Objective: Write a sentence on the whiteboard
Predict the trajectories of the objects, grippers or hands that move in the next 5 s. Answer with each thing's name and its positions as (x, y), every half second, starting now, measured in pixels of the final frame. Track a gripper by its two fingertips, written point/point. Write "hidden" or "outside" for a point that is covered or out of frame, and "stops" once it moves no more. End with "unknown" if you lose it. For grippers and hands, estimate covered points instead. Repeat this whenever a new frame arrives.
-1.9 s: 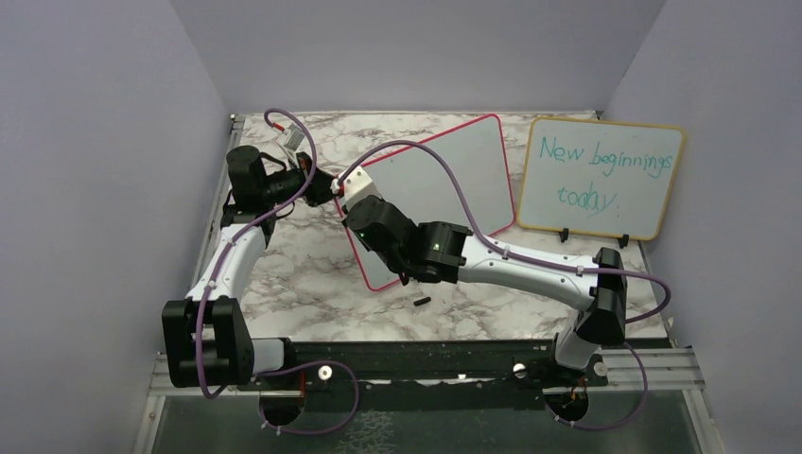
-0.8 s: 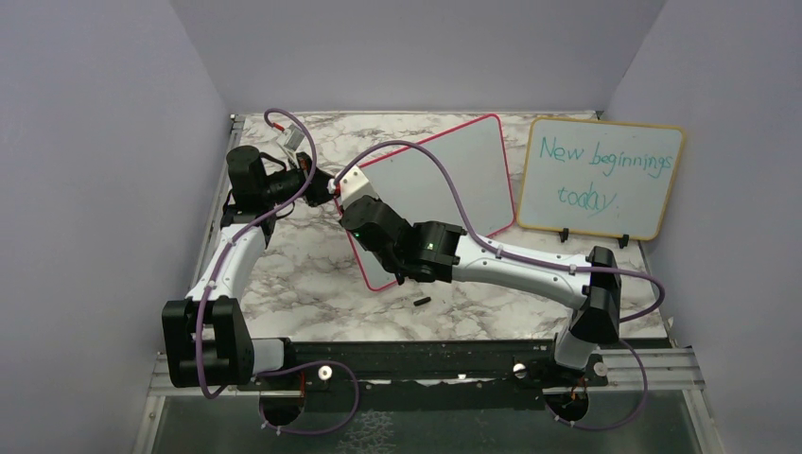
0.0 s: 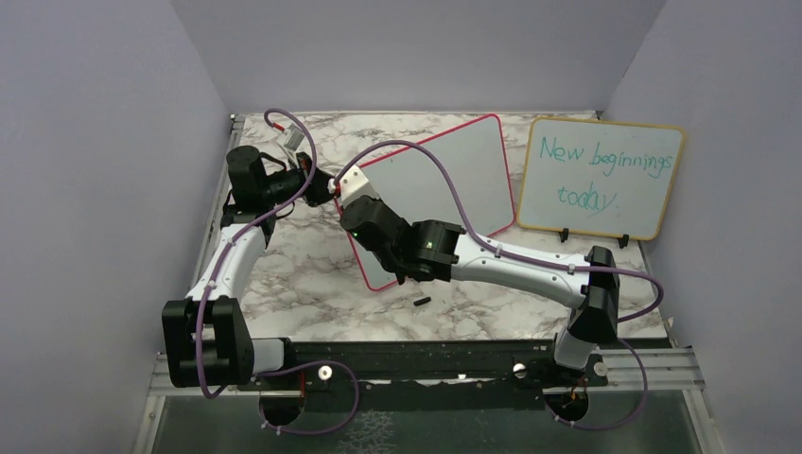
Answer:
robot's right gripper: (362, 215)/(366, 212) (366, 212)/(370, 209) (370, 208)/(373, 205) (371, 212)/(375, 210) (369, 213)/(372, 210) (368, 212)/(372, 210) (365, 212)/(369, 209) (365, 213)/(369, 210) (367, 215)/(371, 212) (373, 224)/(376, 221) (372, 230)/(376, 227)

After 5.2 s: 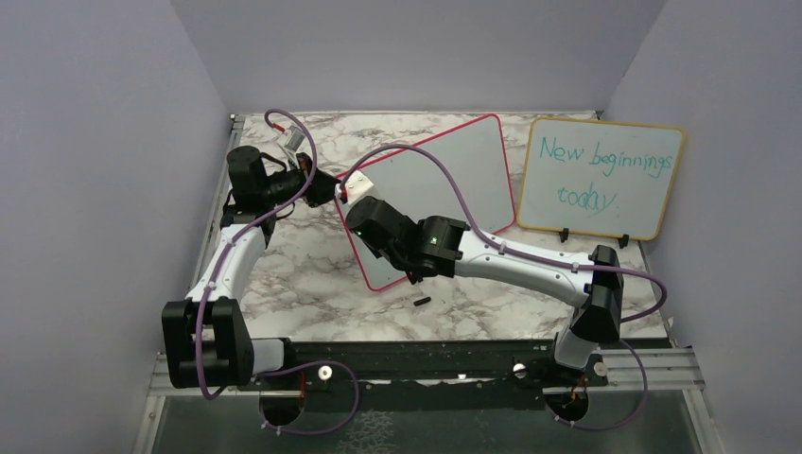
robot's right gripper: (371, 229)/(374, 226) (367, 227)/(370, 225) (377, 225)/(381, 222) (380, 221)/(383, 218) (381, 218)/(385, 216) (379, 219)/(383, 216) (379, 223)/(383, 221) (383, 225)/(387, 223) (385, 222)/(389, 220) stops

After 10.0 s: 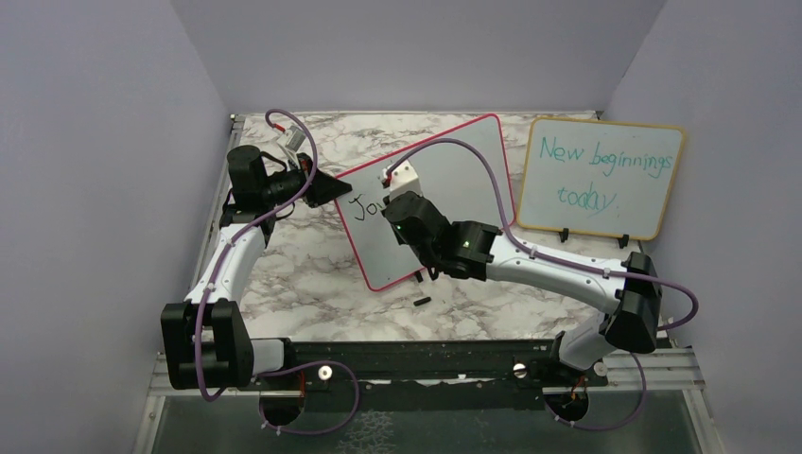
white marker pen: hidden hidden hidden hidden (412, 213) (416, 206) (416, 201) stops
robot's right gripper: (396, 212)/(399, 210) (395, 218)/(398, 215) (396, 227)/(399, 225) (394, 231)/(397, 229) (407, 220)/(411, 218) (417, 210)/(421, 208) (416, 203)/(419, 201) stops

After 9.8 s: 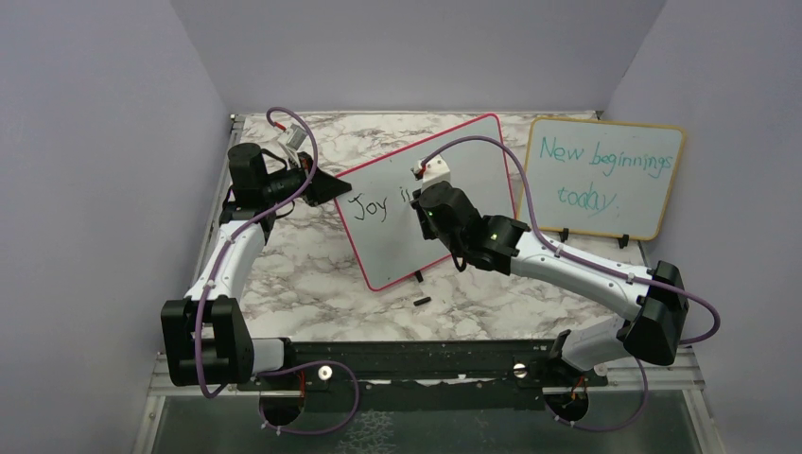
white marker pen: (416, 203) (415, 202) (417, 198) (420, 195) (421, 196) (423, 197) (426, 200) (437, 209) (437, 221) (422, 237) (406, 247)
robot's right gripper: (421, 210)/(424, 209) (420, 208)/(423, 206) (420, 202)/(423, 201) (422, 199)/(426, 197) (423, 200)/(427, 198) (425, 205)/(429, 203) (427, 207)/(430, 206) (435, 212)/(439, 210) (437, 224)/(441, 222) (418, 240)/(421, 238) (402, 247)/(405, 245)

